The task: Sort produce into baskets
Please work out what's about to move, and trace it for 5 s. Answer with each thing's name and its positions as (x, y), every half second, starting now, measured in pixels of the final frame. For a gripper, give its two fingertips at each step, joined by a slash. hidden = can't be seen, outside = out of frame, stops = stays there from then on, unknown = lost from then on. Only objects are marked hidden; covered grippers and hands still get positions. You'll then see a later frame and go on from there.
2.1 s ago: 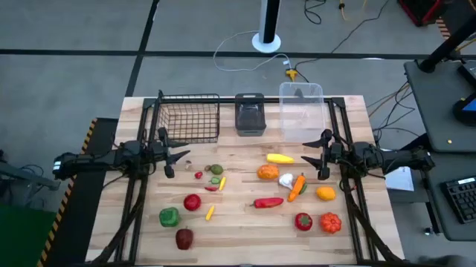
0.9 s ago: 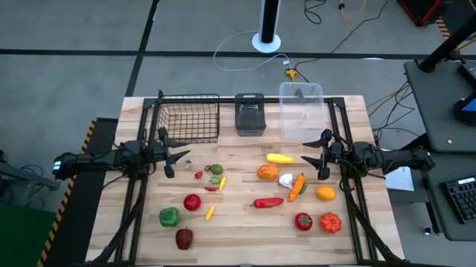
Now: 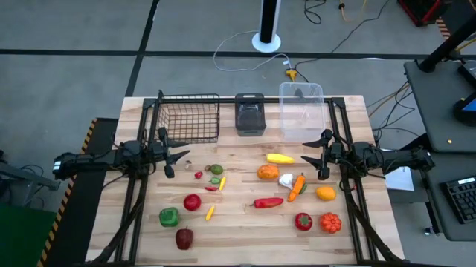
robot's left gripper: (189, 145)/(190, 151) (189, 145)/(190, 151) (189, 145)/(190, 151) (188, 142)/(188, 146) (185, 140)/(184, 144) (189, 150)/(187, 154) (195, 155)/(195, 160) (199, 153)/(199, 158) (199, 150)/(199, 155) stops
robot's right gripper: (299, 158)/(300, 147) (299, 158)/(300, 147) (299, 157)/(300, 148) (301, 152)/(300, 144) (288, 149)/(289, 139) (279, 152)/(281, 140) (281, 156)/(282, 144) (273, 162)/(274, 151) (267, 174)/(267, 159) (268, 179)/(268, 164) (268, 178)/(268, 164)

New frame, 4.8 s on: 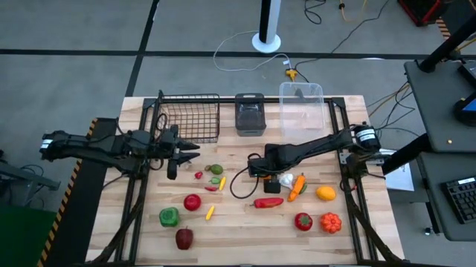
orange papaya-like fruit: (268, 172) (268, 172) (265, 170) (259, 156) (280, 135) (301, 114) (304, 113) (302, 115) stops
robot's right gripper: (268, 179)/(268, 164) (268, 178)/(268, 165) (266, 178)/(267, 167) (257, 153)/(261, 142) (289, 101)/(299, 95) (299, 108)/(309, 103) (296, 114)/(306, 110) (296, 116)/(305, 112) stops

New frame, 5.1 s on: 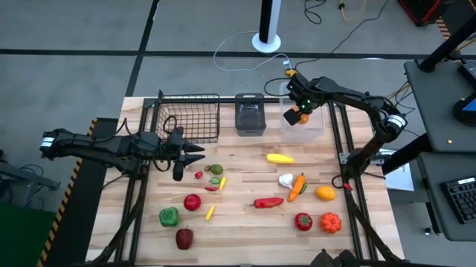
orange papaya-like fruit: (300, 115) (292, 122) hidden hidden hidden (291, 122) stops
robot's left gripper: (205, 150)/(205, 156) (205, 150)/(205, 156) (210, 154)/(210, 159) (215, 172)/(214, 177) (218, 177)/(217, 183) (218, 170)/(216, 178) (219, 164)/(218, 174) stops
robot's right gripper: (294, 118)/(304, 111) (291, 114)/(302, 106) (279, 124)/(287, 114) (273, 151)/(278, 139) (273, 154)/(278, 142) stops

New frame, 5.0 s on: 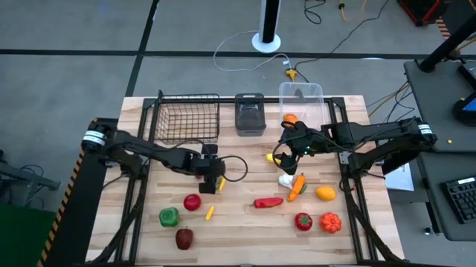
green lime: hidden (197, 125) (190, 115) hidden hidden hidden hidden hidden hidden (200, 124) (200, 124)
robot's left gripper: (221, 165)/(220, 173) (207, 134)/(209, 143) (189, 112)/(193, 118) (191, 116)/(191, 122) (198, 112)/(200, 118) (196, 118)/(199, 123) (195, 118)/(198, 123) (195, 117)/(198, 124) (196, 116)/(199, 123) (194, 136)/(197, 144) (199, 152)/(200, 161)
robot's right gripper: (273, 155)/(278, 143) (273, 155)/(277, 143) (272, 155)/(277, 143) (272, 155)/(276, 143) (272, 156)/(276, 143) (272, 156)/(277, 144) (272, 156)/(277, 144) (272, 157)/(277, 144) (272, 156)/(277, 144) (271, 159)/(275, 148) (267, 176)/(270, 164)

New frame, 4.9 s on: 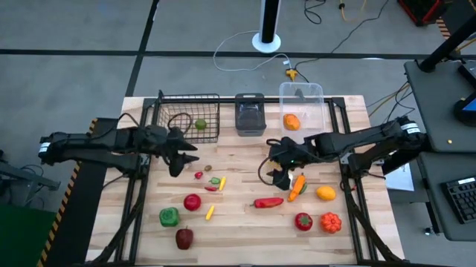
small green vegetable: (214, 180) (214, 180) (214, 180) hidden hidden (226, 172) (234, 146) hidden hidden hidden hidden
robot's left gripper: (198, 150)/(199, 159) (206, 165)/(207, 174) (217, 175)/(217, 185) (216, 176)/(216, 185) (216, 179)/(216, 184) (222, 177)/(222, 182) (236, 141)/(237, 146) (245, 121)/(247, 126) (246, 120)/(248, 124) (246, 115)/(247, 119) (243, 116)/(245, 119)

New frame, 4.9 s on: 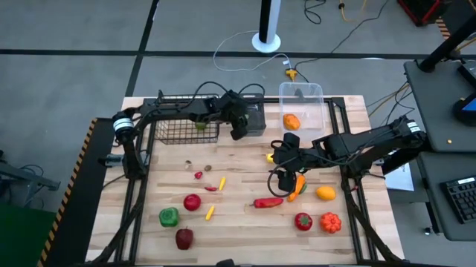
robot's left gripper: (243, 116)/(245, 120) (243, 118)/(245, 123) (242, 119)/(244, 125) (234, 144)/(235, 151) (218, 165)/(218, 172) (209, 163)/(210, 170) (207, 161)/(209, 168) stops

